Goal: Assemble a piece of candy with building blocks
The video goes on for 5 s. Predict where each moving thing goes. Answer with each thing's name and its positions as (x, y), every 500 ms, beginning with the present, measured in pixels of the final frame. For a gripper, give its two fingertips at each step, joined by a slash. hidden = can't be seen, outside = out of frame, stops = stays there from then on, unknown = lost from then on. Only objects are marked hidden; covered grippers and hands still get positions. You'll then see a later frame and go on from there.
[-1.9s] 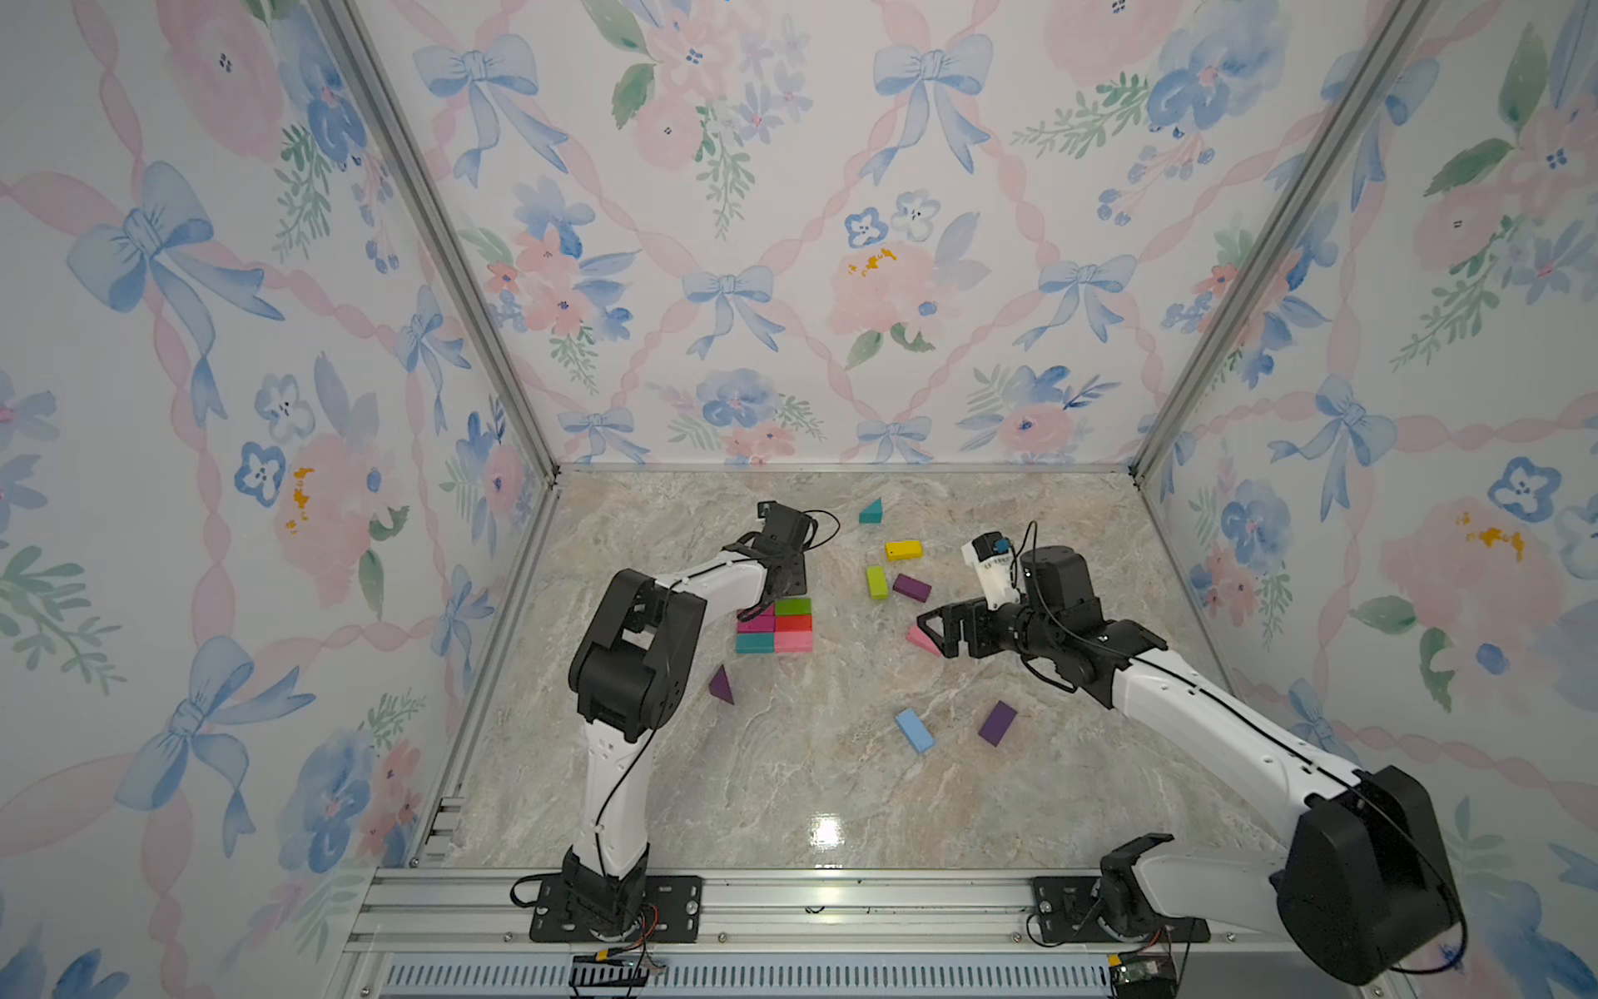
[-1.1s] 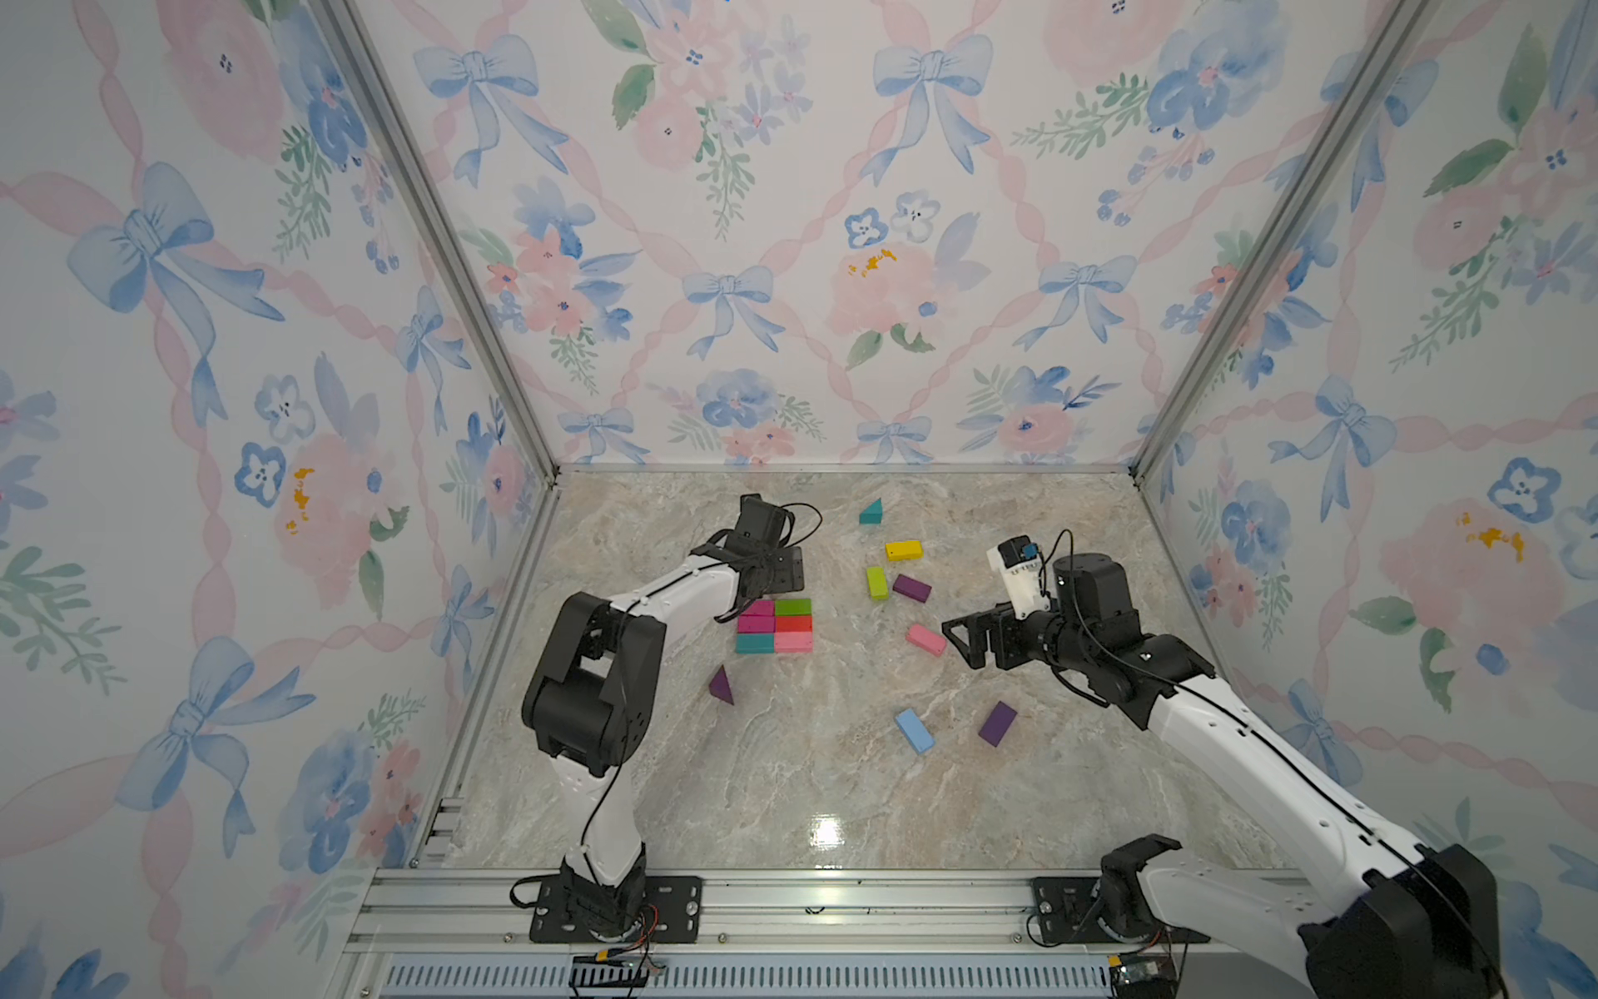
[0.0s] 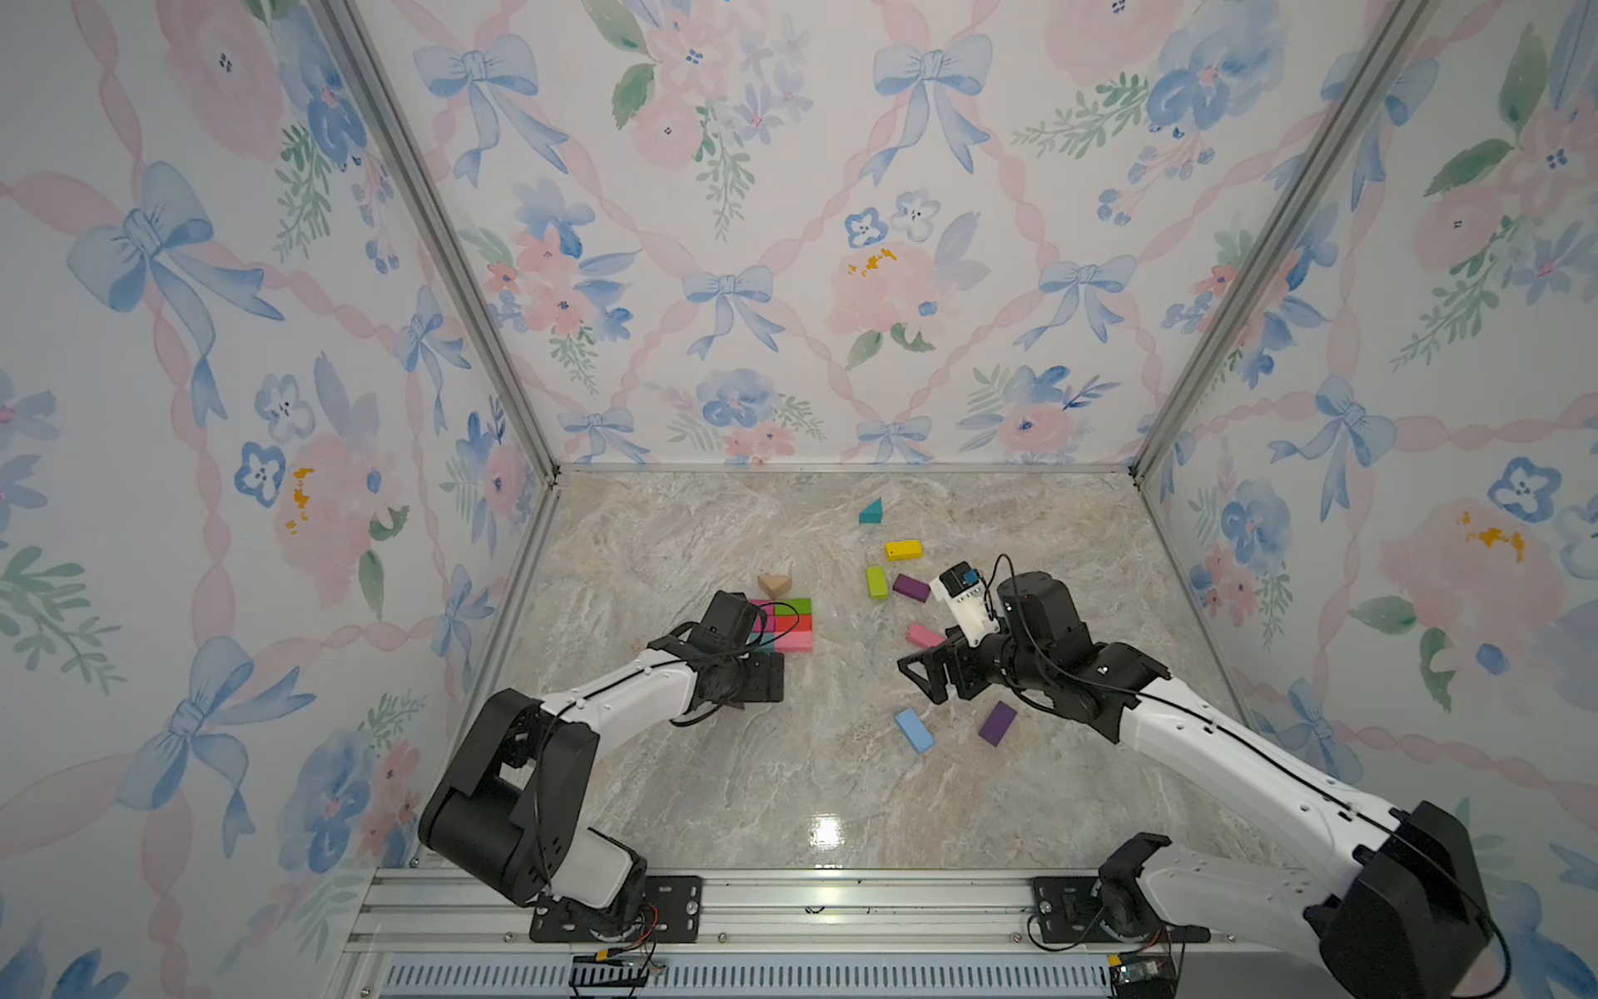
robot's left gripper: (725, 682)/(781, 681) (765, 687)/(820, 693) (699, 649)/(753, 636) (644, 648)/(693, 624) (639, 662)/(686, 635) (639, 659)/(686, 633) (638, 656)/(685, 631) stops
robot's right gripper: (900, 665)/(946, 636) (898, 668)/(945, 640) (832, 713)/(864, 660) (749, 728)/(768, 675) (744, 743)/(761, 691) (761, 757)/(777, 706) (758, 739)/(784, 694) (756, 738)/(782, 702) (761, 721)/(788, 697) (775, 688)/(806, 673) (767, 680)/(800, 667)

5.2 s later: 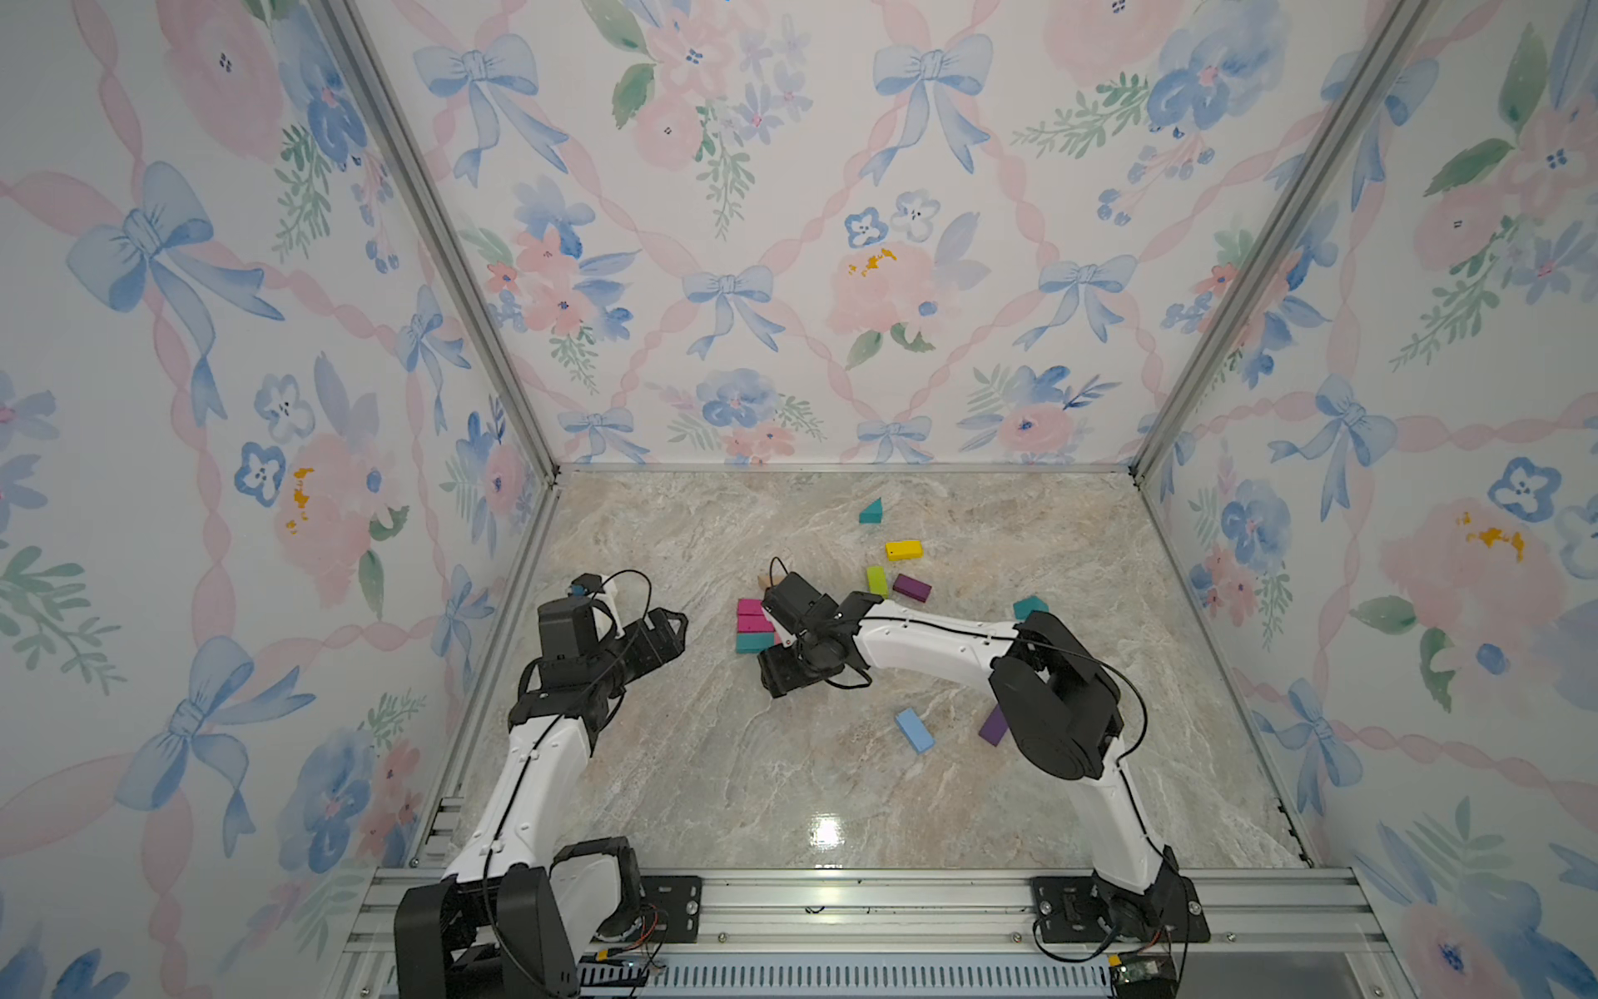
robot's left gripper: (640, 645)/(685, 620) (640, 645)/(685, 620) (641, 649)/(686, 623) (696, 657)/(740, 638) (771, 716)/(821, 707) (787, 702)/(837, 693) (780, 689)/(827, 678) (780, 685)/(827, 675) stops
robot's right gripper: (764, 681)/(802, 667) (762, 683)/(798, 669) (762, 691)/(799, 677) (796, 693)/(846, 675) (880, 665)/(932, 655) (881, 663)/(933, 655) (887, 658)/(939, 651) stops

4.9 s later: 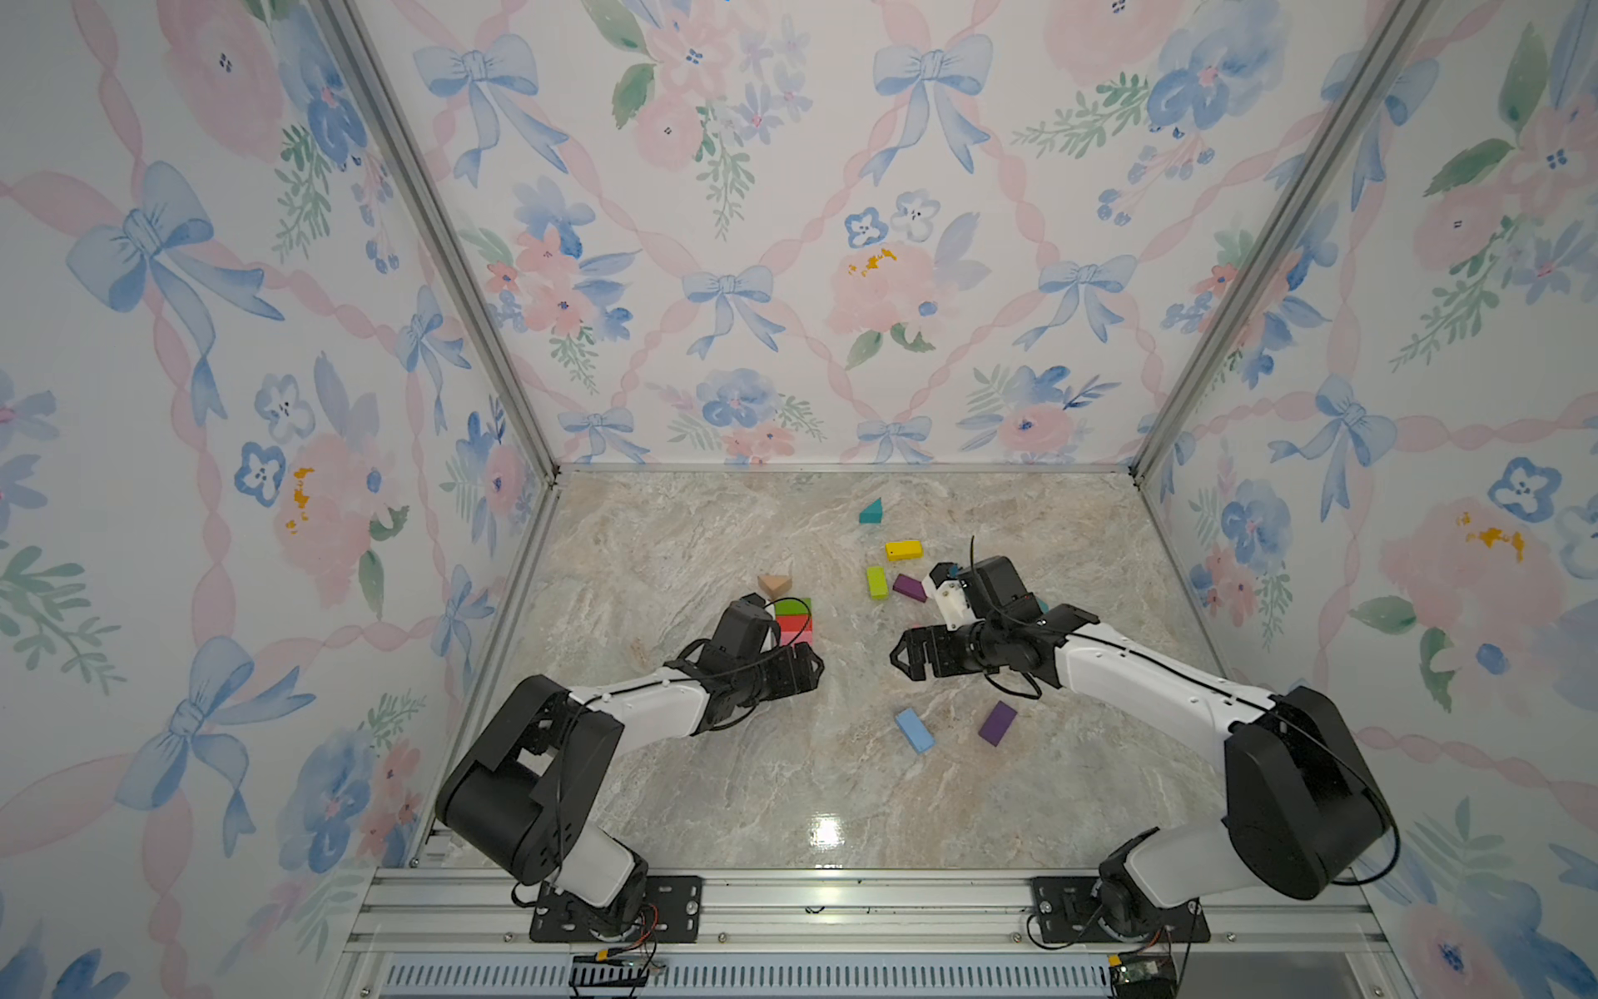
lime green block: (876, 582) (876, 582) (876, 582) (876, 582) (876, 582) (879, 587) (874, 619) stops
robot's left gripper: (777, 679)/(822, 666) (777, 670)/(821, 657) (760, 638)/(804, 625) (743, 597)/(788, 586) stops
robot's right gripper: (894, 658)/(945, 651) (904, 657)/(957, 648) (905, 615)/(960, 603) (859, 582)/(904, 568) (859, 586)/(889, 571) (871, 597)/(881, 588) (871, 633)/(876, 620) (878, 646)/(891, 617) (923, 648)/(937, 629) (925, 641)/(932, 627) (913, 627)/(918, 603)

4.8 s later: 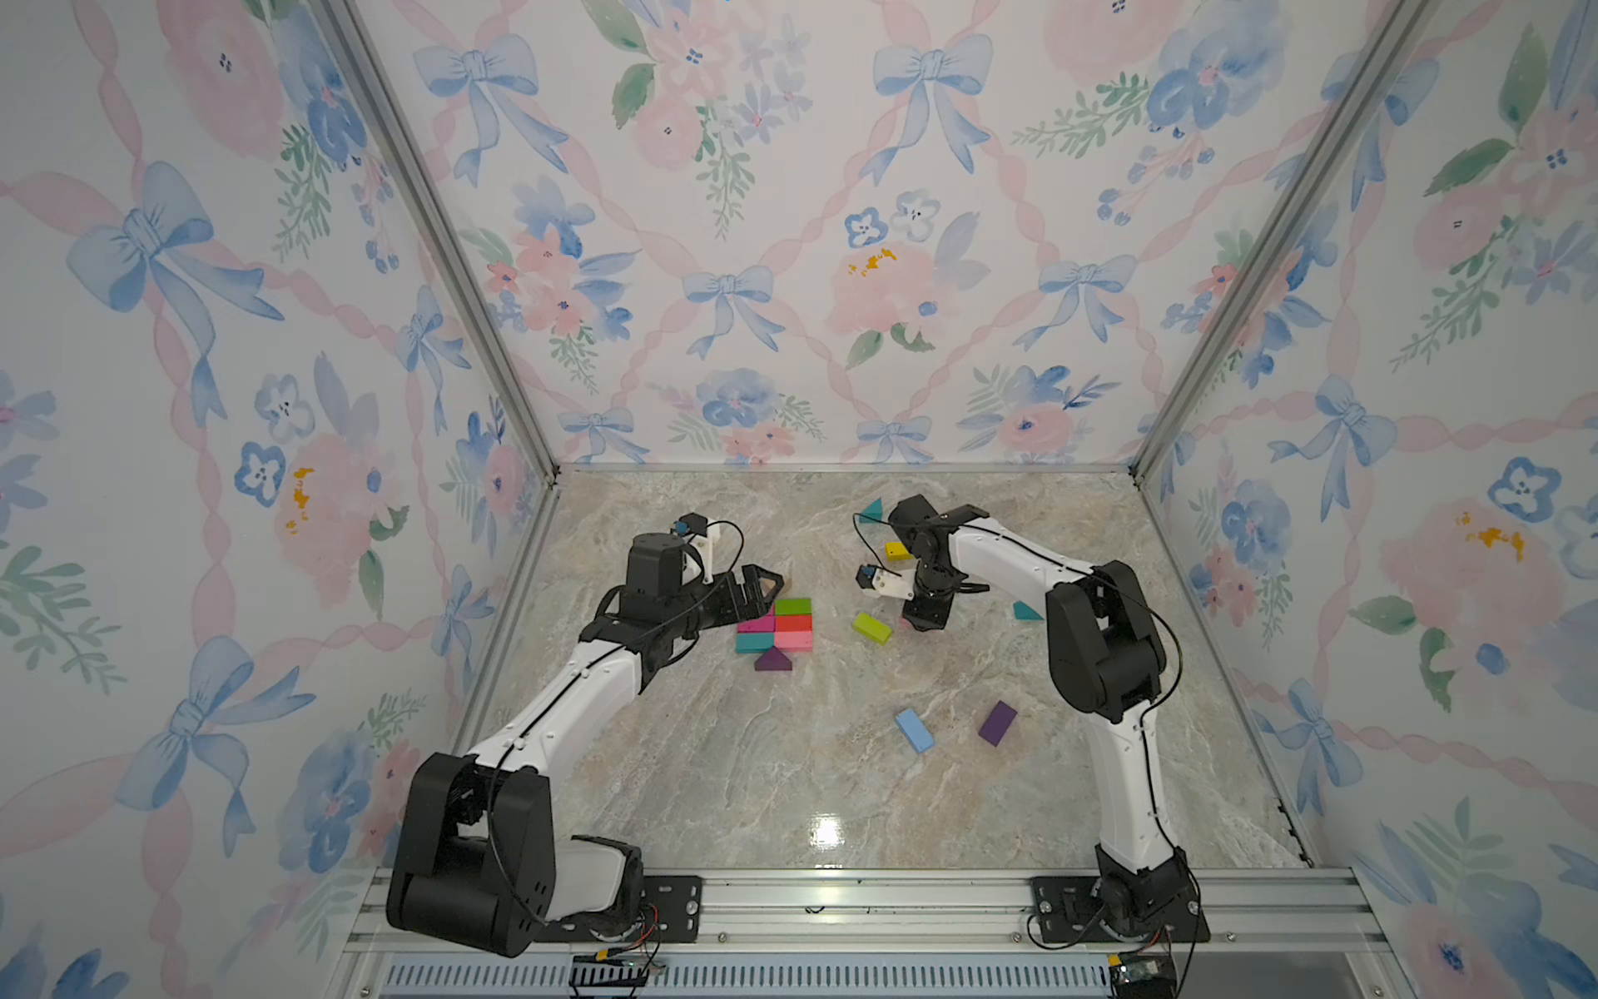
robot's right gripper: (919, 629)/(924, 612) (908, 631)/(915, 598) (873, 612)/(890, 570) (866, 640)/(875, 612) (875, 630)/(877, 615) (866, 627)/(868, 599) (890, 606)/(901, 577) (906, 597)/(918, 576) (906, 594)/(913, 582) (868, 596)/(872, 582) (864, 602)/(871, 579)

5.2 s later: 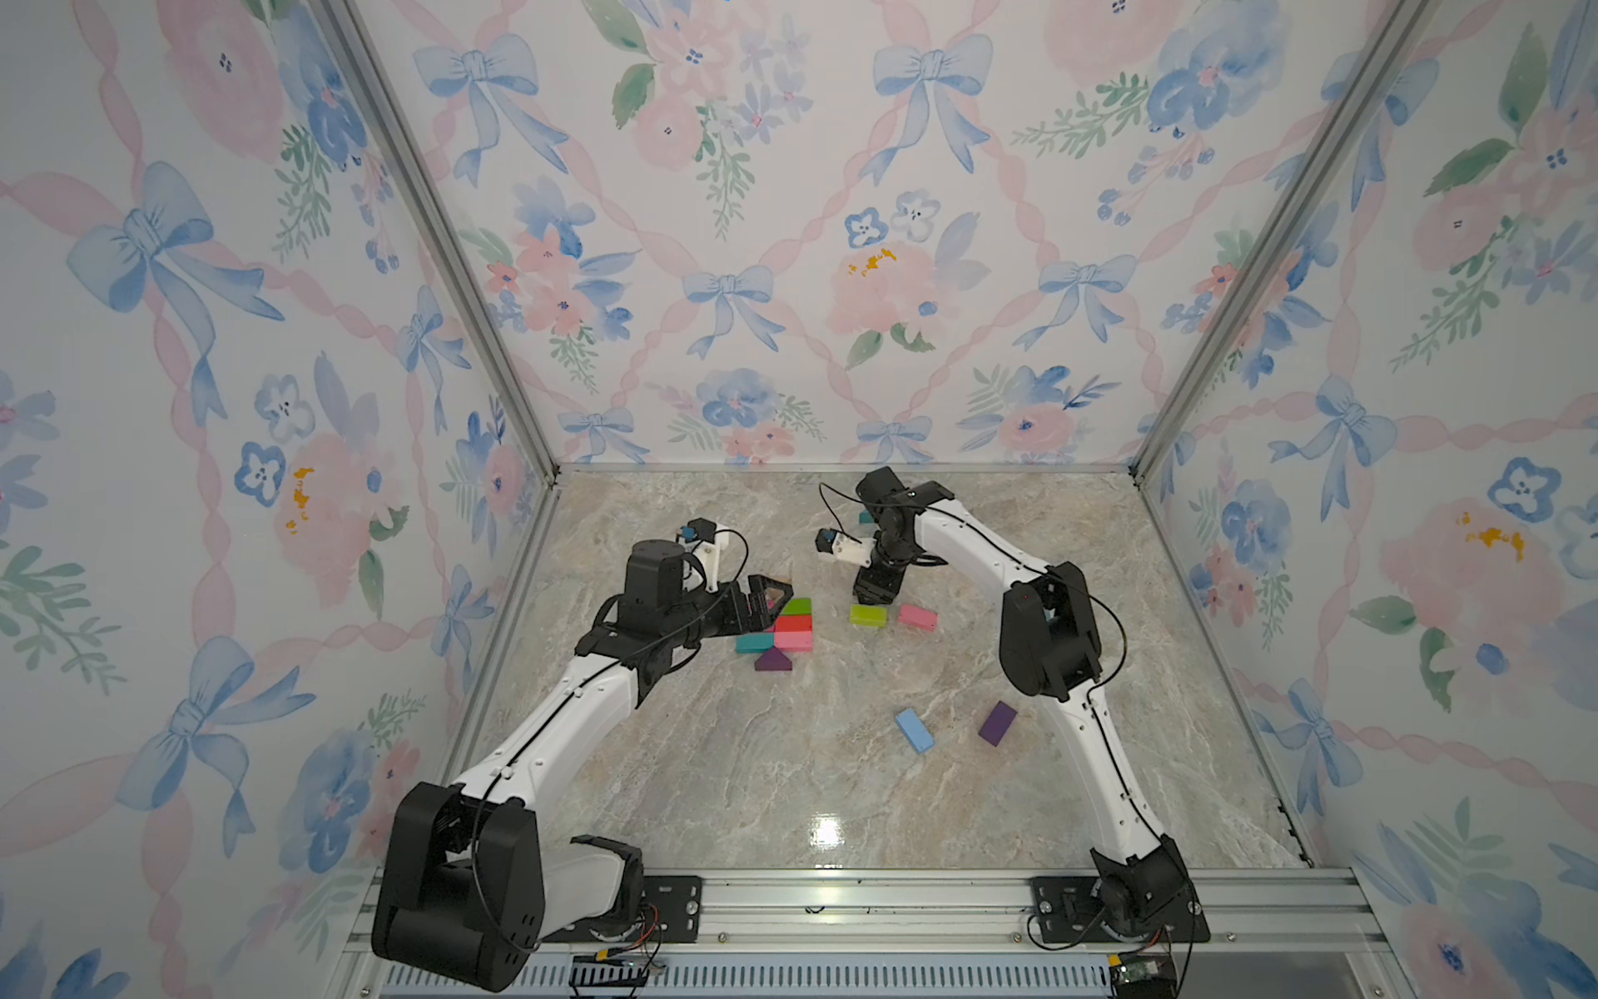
yellow block: hidden (904, 549) (904, 549) (904, 549) (924, 582) stops
dark violet rectangular block: (996, 722) (996, 722) (996, 722) (996, 722) (996, 722) (996, 722) (996, 722) (996, 722) (996, 722) (996, 722) (964, 694)
robot's left gripper: (745, 599)/(791, 591) (748, 602)/(793, 594) (750, 609)/(796, 600) (751, 609)/(797, 601) (751, 608)/(797, 599) (750, 601)/(796, 593) (751, 601)/(796, 594) (755, 609)/(801, 605) (784, 642)/(829, 649) (835, 667)/(879, 685) (827, 676)/(872, 690)
robot's right gripper: (865, 602)/(873, 575) (882, 558)/(901, 531) (880, 559)/(901, 534) (894, 560)/(902, 547) (912, 588)/(919, 576) (903, 597)/(909, 582) (909, 601)/(924, 575) (951, 659)/(988, 648) (965, 722)/(1017, 723) (970, 723)/(1003, 726) (957, 693)/(974, 688)

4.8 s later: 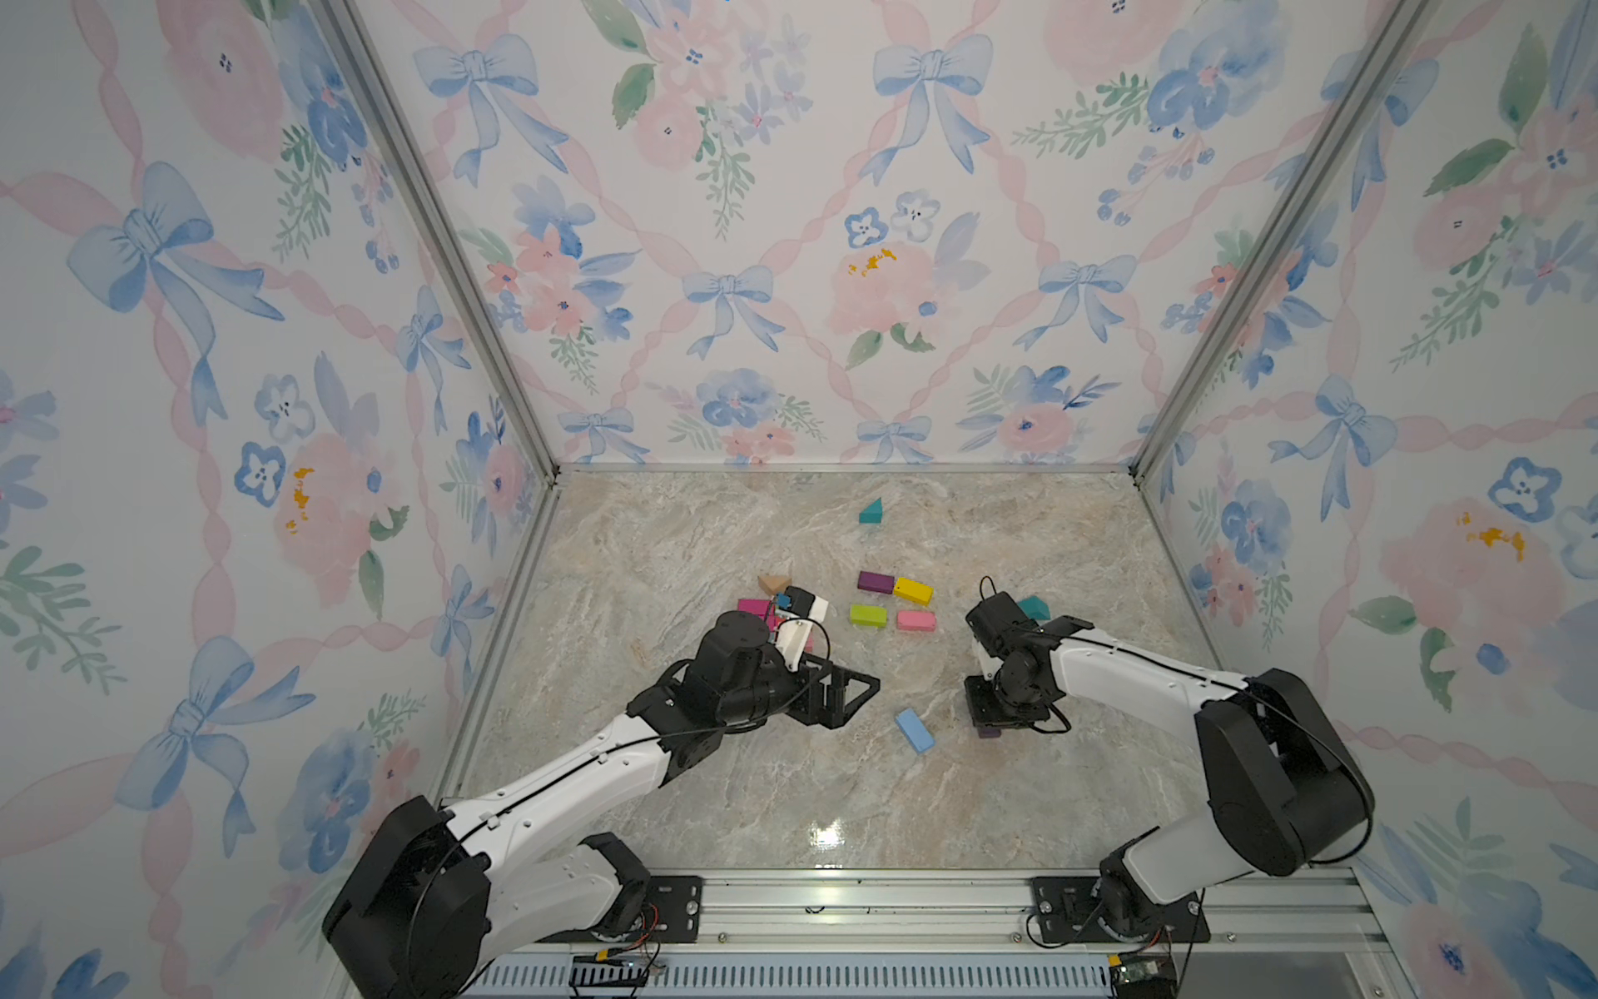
dark violet rectangular block: (989, 719) (926, 657) hidden hidden hidden hidden hidden (916, 652) stops
light blue block: (914, 729) (914, 729) (914, 729) (914, 729) (914, 729) hidden hidden hidden hidden hidden (866, 642)
robot's left gripper: (833, 668)/(877, 686) (810, 680)/(854, 689) (793, 663)/(837, 666) (792, 659)/(836, 662) (774, 667)/(822, 673) (775, 685)/(825, 697) (771, 681)/(821, 692) (759, 668)/(809, 677) (757, 665)/(808, 673) (758, 664)/(809, 671) (772, 642)/(824, 649)
robot's right gripper: (977, 722)/(995, 721) (923, 665)/(936, 654) (925, 671)/(932, 657) (916, 667)/(925, 642) (915, 676)/(943, 640) (898, 748)/(929, 722) (894, 724)/(904, 711) (854, 663)/(859, 648) (863, 651)/(865, 633) (863, 648)/(871, 615) (860, 566)/(885, 540)

